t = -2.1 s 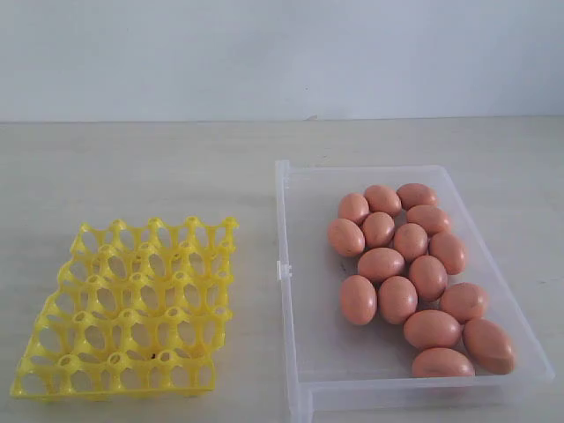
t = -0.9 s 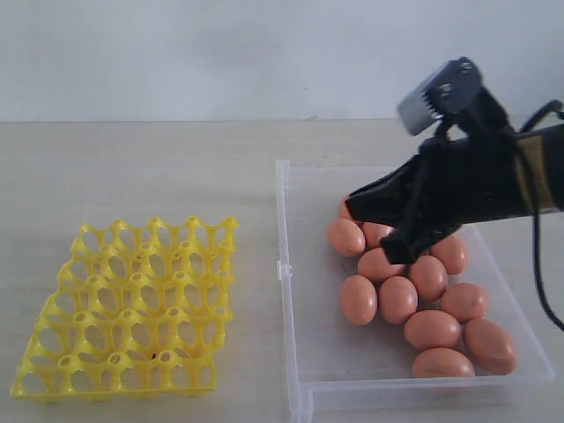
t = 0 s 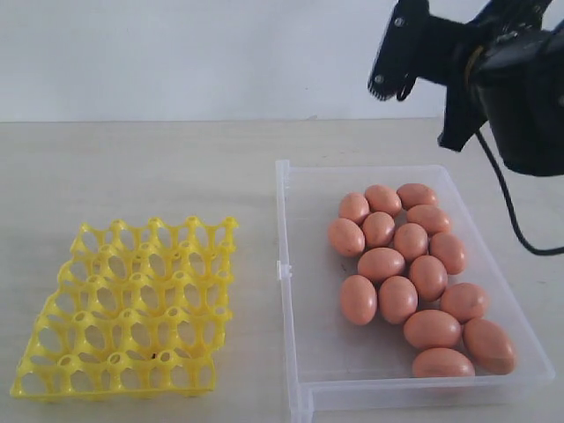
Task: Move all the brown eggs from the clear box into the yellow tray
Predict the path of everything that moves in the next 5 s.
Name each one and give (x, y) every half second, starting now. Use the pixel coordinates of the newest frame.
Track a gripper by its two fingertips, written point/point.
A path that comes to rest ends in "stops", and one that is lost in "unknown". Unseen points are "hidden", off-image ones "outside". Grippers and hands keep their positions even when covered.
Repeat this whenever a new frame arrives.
brown egg: (381, 264) (381, 264) (381, 264) (381, 264) (382, 266) (384, 266) (384, 265) (384, 266) (383, 263) (367, 244) (352, 225)
brown egg: (397, 300) (397, 300) (397, 300) (397, 300) (400, 302) (409, 301) (413, 300) (418, 301) (424, 305) (420, 303) (416, 302)
brown egg: (345, 237) (345, 237) (345, 237) (345, 237) (345, 237) (341, 238) (340, 238) (341, 238) (342, 238) (330, 231) (317, 224)
brown egg: (432, 330) (432, 330) (432, 330) (432, 330) (436, 330) (442, 330) (444, 330) (448, 331) (456, 332) (452, 332) (449, 332)
brown egg: (489, 345) (489, 345) (489, 345) (489, 345) (490, 347) (493, 350) (494, 351) (496, 354) stops
robot's right gripper: (473, 44)/(473, 44) (422, 228)/(422, 228) (401, 260)/(402, 224) (380, 273)/(371, 237) (377, 286)/(369, 250) (390, 289)/(385, 245) (391, 288)/(381, 243) (395, 294)/(378, 250) (388, 294)/(376, 259) (324, 265)/(335, 235) (328, 243)/(347, 230)

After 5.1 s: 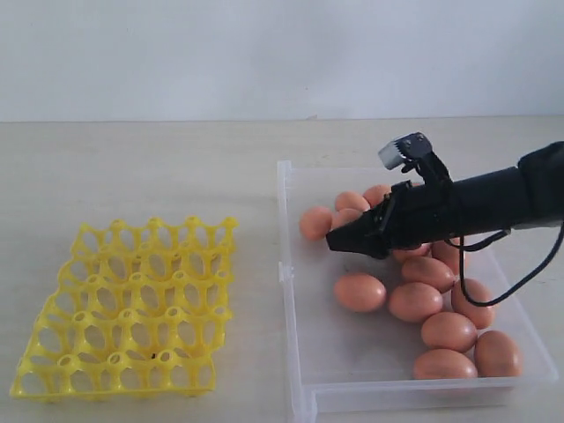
yellow egg tray: (132, 308) (132, 308) (132, 308) (132, 308) (132, 308) (132, 308) (131, 313) (129, 323) (125, 328) (120, 331) (115, 335)
brown egg: (350, 223) (305, 197) (235, 177) (165, 121) (96, 62) (48, 123) (55, 184) (103, 209) (90, 222) (70, 227) (51, 233)
brown egg: (360, 293) (361, 276) (362, 263) stops
brown egg: (316, 223) (337, 229) (356, 233) stops
robot's right gripper: (330, 240)/(349, 226) (330, 201)/(343, 192) (218, 198)/(230, 176) (51, 230)/(80, 200) (100, 59)/(146, 59) outside (69, 182)/(90, 181) (76, 213)/(102, 219) (61, 253)/(90, 240) (20, 259)/(47, 234) (28, 256)/(57, 230)

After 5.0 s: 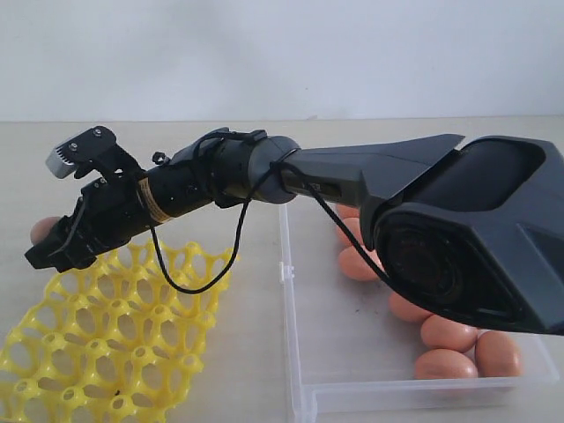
yellow egg tray: (115, 335) (118, 333) (122, 331) (125, 329) (127, 327) (129, 324) (129, 324) (130, 323) (129, 317) (128, 311) (128, 308)
brown egg: (49, 234) (60, 236) (71, 239) (83, 241) (95, 238) (107, 234) (108, 233) (110, 231) (116, 223) (121, 218) (127, 215)
robot's right gripper: (28, 255)/(57, 230) (41, 261)/(68, 234) (64, 276)/(87, 247) (63, 265)/(85, 235) (85, 266)/(107, 235) (91, 257)/(113, 225) (93, 253)/(117, 224) (93, 253)/(118, 222) (96, 249)/(129, 214) (100, 244)/(135, 209) (100, 227)/(137, 194)

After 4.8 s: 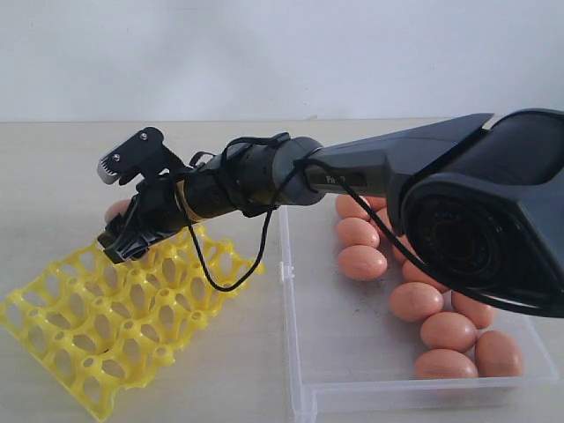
brown egg: (123, 216) (134, 214) (144, 212) stops
robot's right gripper: (102, 240)/(137, 207) (99, 222)/(136, 189) (74, 201)/(75, 200) (109, 207)/(110, 206) (110, 187)/(110, 187) (272, 145)/(272, 145) (371, 180)/(371, 180) (399, 192)/(405, 189) (375, 250)/(382, 211) (370, 282)/(365, 238) (361, 280)/(357, 235)

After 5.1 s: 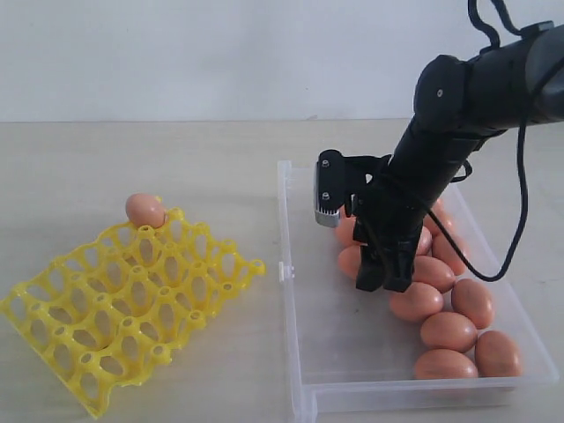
clear plastic box: (404, 287) (404, 287) (404, 287) (403, 281) (402, 276) stops
brown egg: (362, 263) (361, 259) (362, 260) (346, 210) (329, 161) (267, 165) (196, 197) (172, 207) (169, 212) (164, 219) (163, 223)
brown egg: (415, 301) (415, 301) (415, 301) (413, 295) (411, 289) stops
brown egg: (355, 233) (347, 229) (348, 230) (335, 214) (322, 198) (322, 192) (326, 192) (326, 192) hidden hidden hidden
brown egg: (352, 206) (352, 206) (352, 206) (352, 201) (352, 196) (353, 192) (354, 189) hidden hidden hidden hidden
brown egg: (422, 197) (422, 197) (422, 197) hidden hidden hidden (434, 189) stops
brown egg: (431, 220) (431, 220) (431, 220) hidden hidden hidden hidden (445, 214) stops
brown egg: (428, 274) (428, 274) (428, 274) (428, 269) (428, 265) stops
brown egg: (472, 303) (472, 303) (472, 303) (472, 298) (472, 293) stops
brown egg: (449, 332) (449, 332) (449, 332) (446, 325) (444, 318) stops
brown egg: (498, 356) (498, 356) (498, 356) (495, 351) (492, 346) stops
brown egg: (445, 368) (445, 368) (445, 368) (442, 361) (438, 354) stops
robot's right gripper: (361, 285)/(357, 241) (357, 287)/(356, 244) (356, 277)/(357, 248) (357, 221)/(381, 203) (331, 145)/(361, 139) (241, 170)/(262, 157) (165, 202)/(184, 189) (156, 212)/(179, 199) (155, 205)/(179, 193) (150, 220)/(174, 208) (151, 230)/(175, 218)

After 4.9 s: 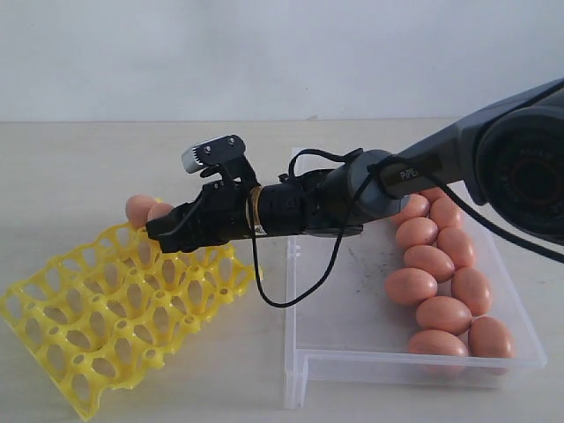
robot's right gripper: (151, 230)/(175, 218) (148, 232)/(176, 218) (147, 210)/(177, 195) (157, 211)/(172, 195) (274, 121)/(274, 121) (401, 147)/(401, 147) (398, 256)/(408, 230) (393, 295)/(392, 266) (415, 303)/(405, 271) (454, 284)/(442, 229) (454, 283)/(444, 227)

